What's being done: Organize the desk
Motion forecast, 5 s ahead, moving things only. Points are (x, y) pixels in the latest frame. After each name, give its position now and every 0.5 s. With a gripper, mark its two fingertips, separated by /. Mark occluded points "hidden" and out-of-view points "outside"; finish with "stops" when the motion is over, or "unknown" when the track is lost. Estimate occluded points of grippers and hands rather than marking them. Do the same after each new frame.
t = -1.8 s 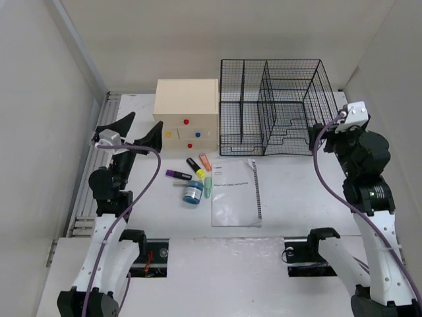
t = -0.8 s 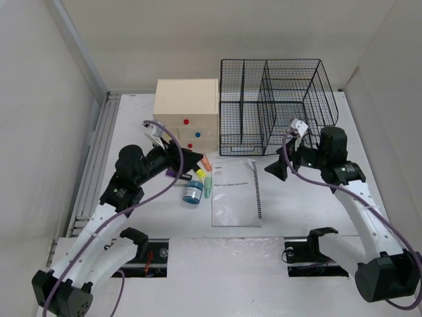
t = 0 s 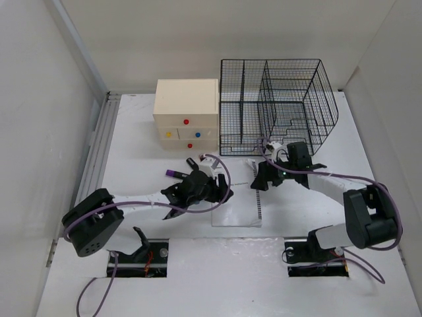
white safety instructions booklet: (236, 193) (236, 193) (237, 187) (241, 171) (263, 129) (285, 87) (304, 68) (312, 70) (308, 77) stops
robot's left gripper: (221, 189)/(232, 192) (226, 195)/(231, 196) (236, 196)/(240, 197) (231, 186)/(245, 192) (215, 168)/(231, 175) (206, 171)/(222, 178) (200, 173)/(216, 180) stops
robot's right gripper: (250, 186)/(261, 180) (244, 190)/(255, 184) (246, 188)/(246, 188) (249, 168)/(249, 168) (256, 146)/(256, 146) (314, 61)/(314, 61) (321, 69)/(322, 69) (325, 69)/(325, 69) (320, 73)/(320, 73) stops

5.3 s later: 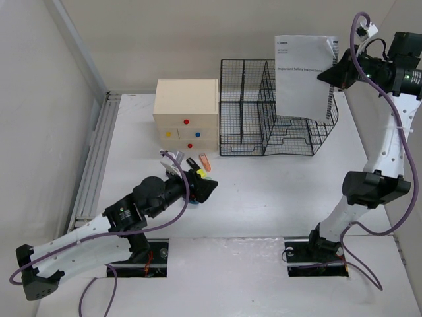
white safety instructions booklet: (305, 78) (305, 84) (304, 84) (302, 85) (299, 86) (296, 93) stops
robot's left gripper: (200, 175)/(216, 181) (199, 175)/(216, 181) (199, 174)/(215, 181) (198, 175)/(214, 181) (198, 175)/(215, 181) (199, 176)/(216, 182) (198, 175)/(215, 181) (205, 162)/(210, 162) (184, 132)/(198, 129) (180, 126)/(194, 122) (183, 124)/(189, 122)
robot's right gripper: (318, 75)/(318, 74) (317, 81)/(317, 81) (315, 81)/(315, 81) (314, 82)/(314, 82) (309, 82)/(309, 81) (298, 84)/(305, 78) (306, 82)/(322, 74) (316, 86)/(316, 86) (268, 145)/(278, 123) (265, 145)/(275, 128) (265, 146)/(274, 129)

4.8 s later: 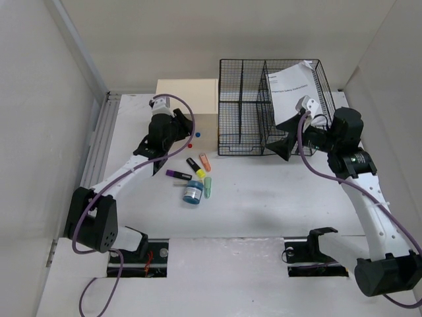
blue jar with white label: (193, 192) (193, 192) (193, 192) (193, 192) (193, 192) (193, 192) (193, 192) (193, 192) (193, 193) (193, 195) (185, 155)
wide cream drawer with red knob: (186, 120) (186, 120) (185, 127) stops
robot's left gripper: (182, 125)/(191, 122) (185, 123)/(189, 122) (186, 139)/(190, 138) (181, 152)/(199, 147) (175, 150)/(180, 150) (154, 153)/(161, 153) (152, 155)/(159, 154) (153, 155)/(160, 155) (151, 155)/(159, 155) (150, 156)/(157, 155) (147, 156)/(153, 155)
robot's right gripper: (265, 144)/(274, 127) (265, 146)/(274, 129) (264, 148)/(273, 131) (264, 149)/(273, 131) (234, 181)/(232, 155) (201, 193)/(200, 174) (190, 202)/(197, 186) (187, 197)/(198, 180) (190, 205)/(198, 186) (192, 205)/(197, 189) (178, 173)/(180, 153)

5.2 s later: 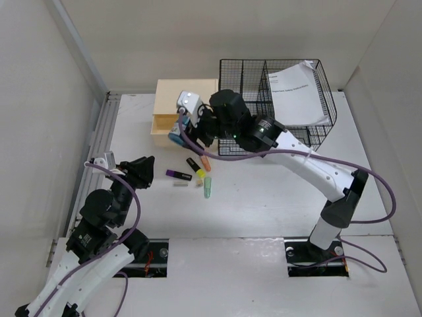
blue jar with white label: (181, 132) (193, 117) hidden hidden (197, 125) (197, 125) hidden hidden hidden hidden hidden
wide cream drawer with red knob: (185, 130) (185, 130) (185, 130) (185, 130) (185, 131) (185, 131) (185, 128) (186, 122) stops
robot's left gripper: (145, 157)/(152, 156) (146, 157)/(151, 156) (145, 157)/(150, 156) (145, 157)/(150, 156) (145, 157)/(150, 156) (145, 157)/(149, 157) (145, 157)/(149, 157) (145, 157)/(150, 157) (155, 163)/(165, 159) (165, 151)/(169, 148) (165, 139)/(169, 135)
robot's right gripper: (182, 143)/(190, 124) (189, 120)/(207, 111) (193, 128)/(211, 121) (191, 127)/(211, 119) (188, 133)/(188, 133) (190, 145)/(190, 145) (190, 136)/(190, 136) (197, 122)/(197, 122) (194, 134)/(201, 121) (238, 98)/(239, 97) (241, 110)/(242, 108)

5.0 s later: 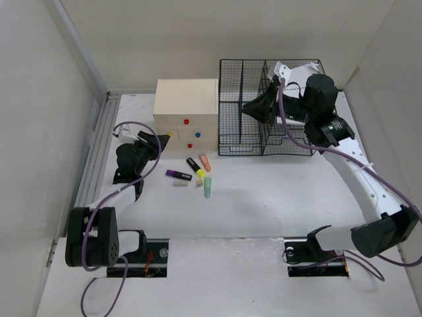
small cream drawer with yellow knob: (168, 133) (168, 133) (168, 133) (168, 135) (168, 142) (167, 145) stops
robot's left gripper: (163, 140)/(168, 135) (167, 138)/(171, 133) (165, 138)/(169, 132) (167, 135)/(169, 133) (168, 153)/(170, 151) (163, 168)/(174, 157) (163, 160)/(164, 159) (135, 145)/(154, 145) (136, 150)/(156, 151) stops
robot's right gripper: (241, 109)/(242, 107) (241, 112)/(242, 109) (241, 112)/(243, 109) (241, 114)/(243, 110) (239, 119)/(240, 115) (236, 127)/(238, 115) (217, 143)/(217, 141) (203, 182)/(202, 174) (199, 186)/(197, 178) (201, 189)/(199, 181) (200, 186)/(200, 184)

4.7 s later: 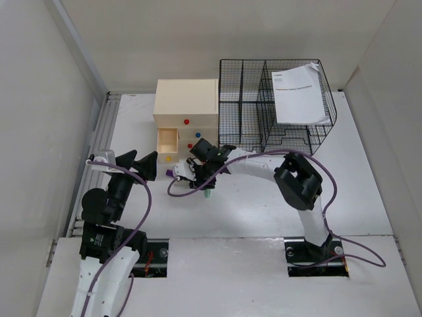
robot's right gripper: (201, 190)/(200, 183) (197, 186)/(197, 184) (172, 154)/(172, 151) (166, 144)/(167, 141) (168, 144)/(168, 142) (185, 175)/(184, 171) (184, 176)/(184, 168) (180, 185)/(180, 177) (180, 187)/(180, 179) (181, 187)/(181, 184) (178, 182)/(178, 180)

